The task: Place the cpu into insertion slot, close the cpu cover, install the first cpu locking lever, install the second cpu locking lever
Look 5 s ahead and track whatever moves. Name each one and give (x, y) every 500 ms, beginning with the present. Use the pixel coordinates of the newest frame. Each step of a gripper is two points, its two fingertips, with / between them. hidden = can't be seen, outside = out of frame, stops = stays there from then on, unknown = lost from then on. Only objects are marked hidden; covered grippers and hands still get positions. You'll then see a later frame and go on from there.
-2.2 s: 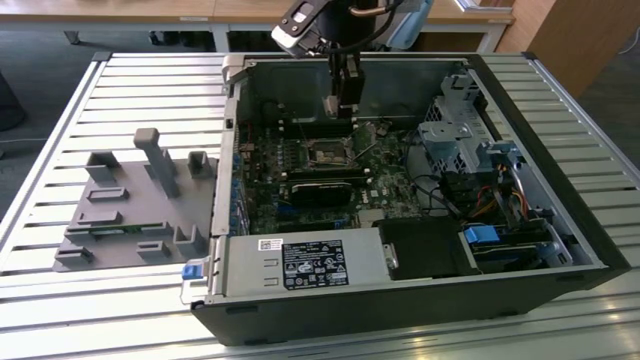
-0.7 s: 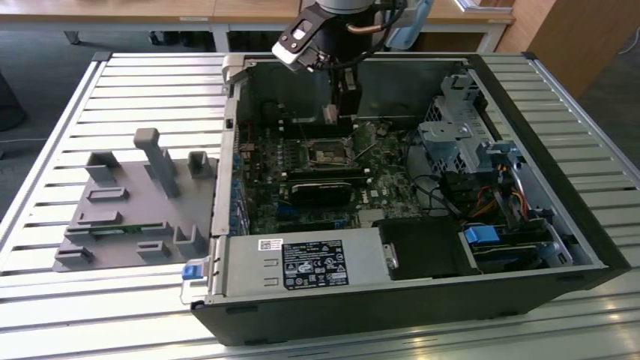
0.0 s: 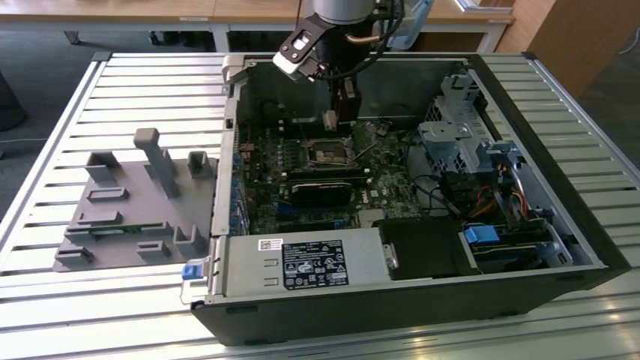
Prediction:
square silver CPU: (338, 120) (337, 122) (337, 125) (337, 128) (336, 130) (336, 133) (335, 135) (335, 137) (334, 139) stops
gripper: (346, 151)/(340, 131) (345, 154)/(339, 134) (345, 156)/(339, 137) (345, 159)/(338, 140) (344, 162)/(338, 143) (344, 164)/(338, 145) (344, 165)/(338, 146) (343, 167)/(337, 149) (341, 169)/(336, 150) stops

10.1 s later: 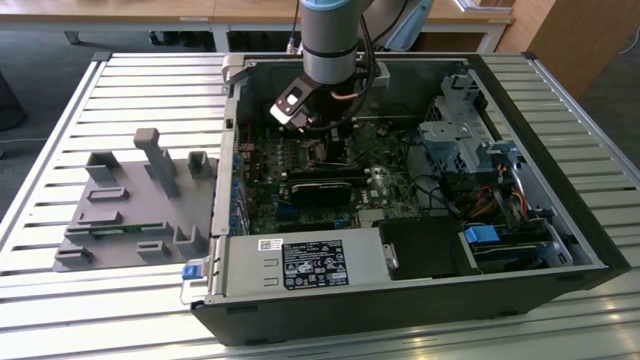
gripper: (336, 179)/(332, 161) (336, 180)/(332, 162) (336, 180)/(332, 162) (336, 180)/(332, 161) (337, 180)/(331, 160) (336, 179)/(331, 159) (336, 177)/(331, 156) (337, 176)/(331, 156) (336, 174)/(333, 161) (335, 169)/(334, 165) (335, 166)/(335, 166)

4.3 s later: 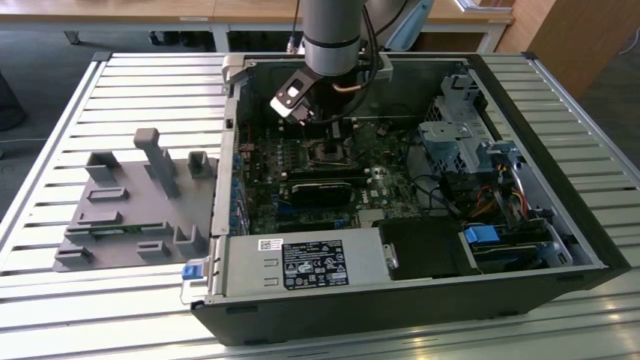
gripper: (336, 171)/(333, 163) (335, 167)/(334, 166) (335, 166)/(335, 166) (335, 166)/(335, 166) (335, 165)/(335, 165) (335, 164)/(335, 164) (335, 163)/(335, 163) (335, 161)/(335, 161) (335, 155)/(335, 155) (335, 147)/(335, 147) (336, 147)/(336, 147)

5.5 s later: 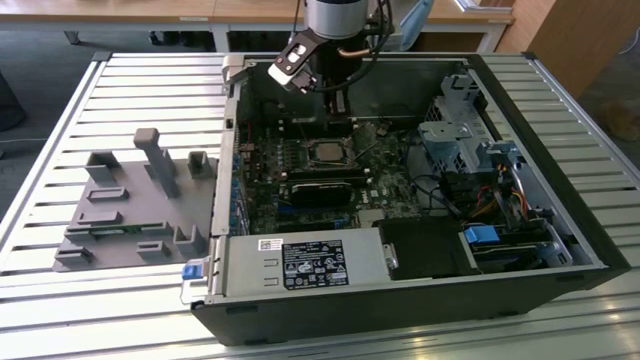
gripper: (336, 149)/(336, 148) (341, 148)/(341, 148) (343, 147)/(343, 147) (343, 146)/(343, 145) (345, 144)/(345, 144) (348, 144)/(348, 144) (352, 144)/(352, 143) (355, 143)/(355, 143) (358, 143)/(358, 143) (361, 143)/(361, 143) (364, 144)/(364, 143)

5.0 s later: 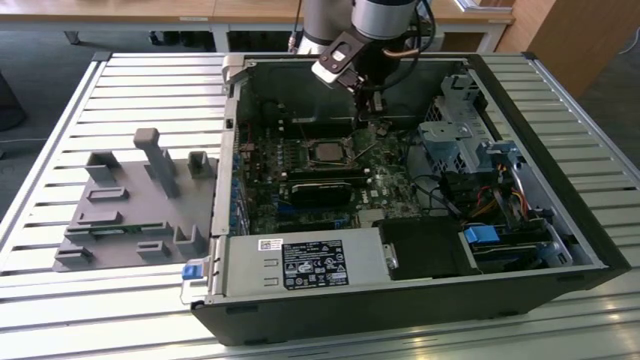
gripper: (364, 144)/(364, 143) (367, 143)/(366, 143) (370, 143)/(370, 143) (372, 143)/(372, 143) (374, 143)/(374, 143) (376, 143)/(376, 143) (378, 143)/(378, 143) stops

